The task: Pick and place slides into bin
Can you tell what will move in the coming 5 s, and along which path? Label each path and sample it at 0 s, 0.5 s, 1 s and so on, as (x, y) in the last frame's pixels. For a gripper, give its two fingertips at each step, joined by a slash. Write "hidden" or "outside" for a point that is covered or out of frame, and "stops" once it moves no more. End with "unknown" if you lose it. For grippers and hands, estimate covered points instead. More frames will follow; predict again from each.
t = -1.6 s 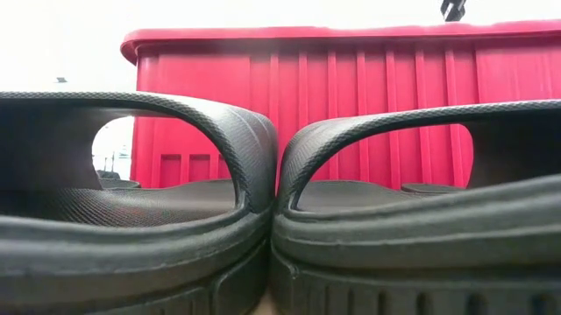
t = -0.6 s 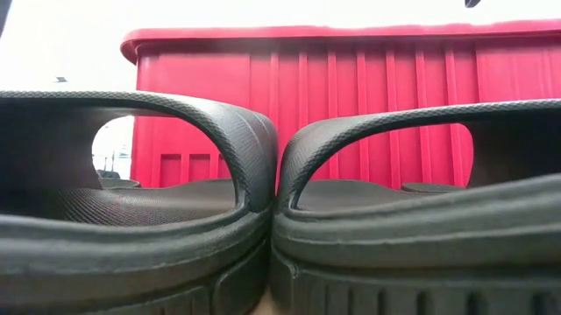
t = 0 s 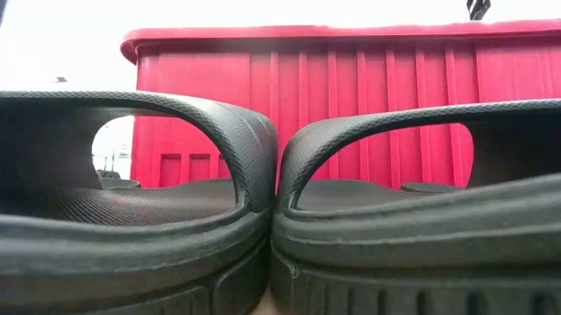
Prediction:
black slide sandal: (508, 194) (508, 194) (508, 194) (508, 194) (511, 187) (523, 152) (530, 131) hidden hidden (270, 10) hidden
robot's left gripper: outside outside outside (484, 95)/outside (533, 157)/outside outside outside outside outside (278, 24)/(278, 24) (301, 75)/(301, 75)

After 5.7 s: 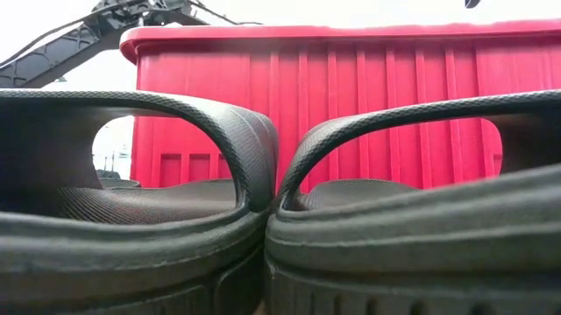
robot's left gripper: (320, 137)/(320, 137) (320, 157)/(320, 157) (316, 167)/(316, 162) (323, 136)/(320, 128) outside outside outside outside outside outside (376, 32)/outside

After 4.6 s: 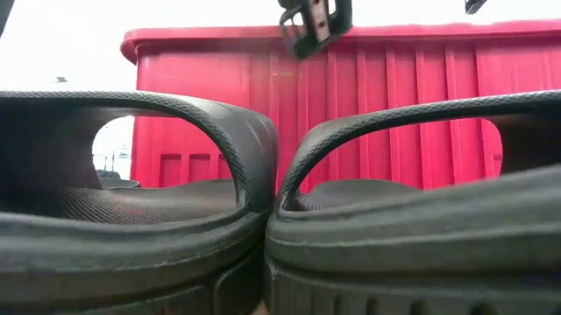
black slide sandal: (434, 217) (434, 217) (434, 217) hidden hidden hidden hidden (235, 5) (235, 19) hidden hidden
robot's left gripper: outside (373, 42)/outside (365, 157)/(365, 58) (396, 107)/(396, 88) outside outside outside outside (240, 65)/(240, 64) (250, 119)/(249, 119) (246, 156)/(246, 156)

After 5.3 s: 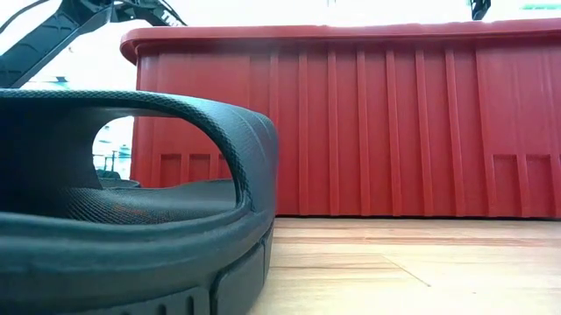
robot's left gripper: (253, 152)/(253, 152) (253, 149)/(253, 149) (252, 154)/(252, 153) (251, 165)/(248, 157) (272, 125)/(266, 113) outside outside outside outside outside outside

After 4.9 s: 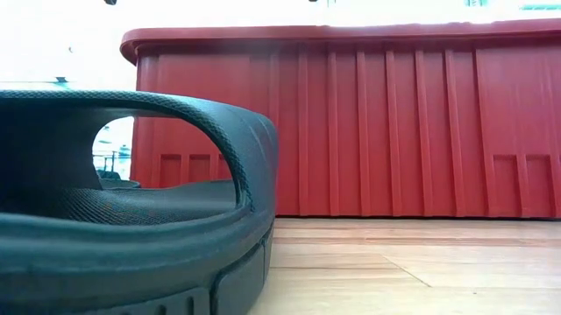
black slide sandal: (123, 206) (123, 206) (123, 208) (137, 185) (243, 46) hidden hidden hidden hidden (296, 8) (259, 19)
red plastic bin: (359, 121) (359, 121) (351, 121) (349, 121) (349, 121) (361, 122) (376, 123) (382, 123) (382, 123) (375, 123) (364, 123)
robot's left gripper: outside outside outside outside outside outside outside (187, 16)/(187, 15) (183, 26)/(183, 26) stops
robot's right gripper: outside (211, 29)/(198, 78) (144, 97)/(152, 161) (150, 118)/(150, 124) outside outside outside outside outside outside outside

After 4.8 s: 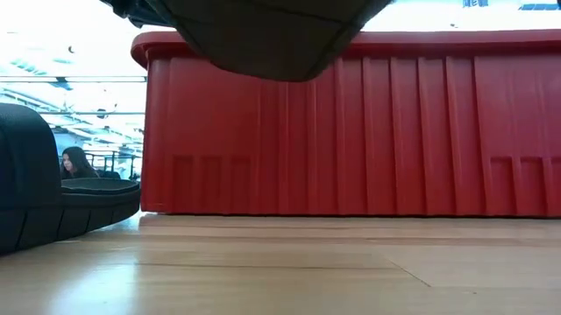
black slide sandal: (267, 18) (245, 22) (193, 166) (180, 166) (219, 171) (263, 179) (217, 173) (184, 162) (180, 173) stops
robot's left gripper: (180, 24)/(180, 24) (184, 18)/(184, 18) (186, 13)/(186, 13) (186, 13)/(186, 12) (186, 12)/(186, 11) (188, 3)/(188, 3) (188, 4)/(188, 4) (183, 7)/(183, 7) (189, 16)/(189, 15) (187, 9)/(186, 8) (189, 15)/(189, 14)
robot's right gripper: outside outside (245, 54)/(245, 54) (232, 86)/(232, 86) (229, 84)/(229, 84) (278, 24)/(277, 26) (245, 81)/(244, 84) (221, 41)/(219, 89) outside (396, 2)/(397, 2) (441, 71)/(441, 71)

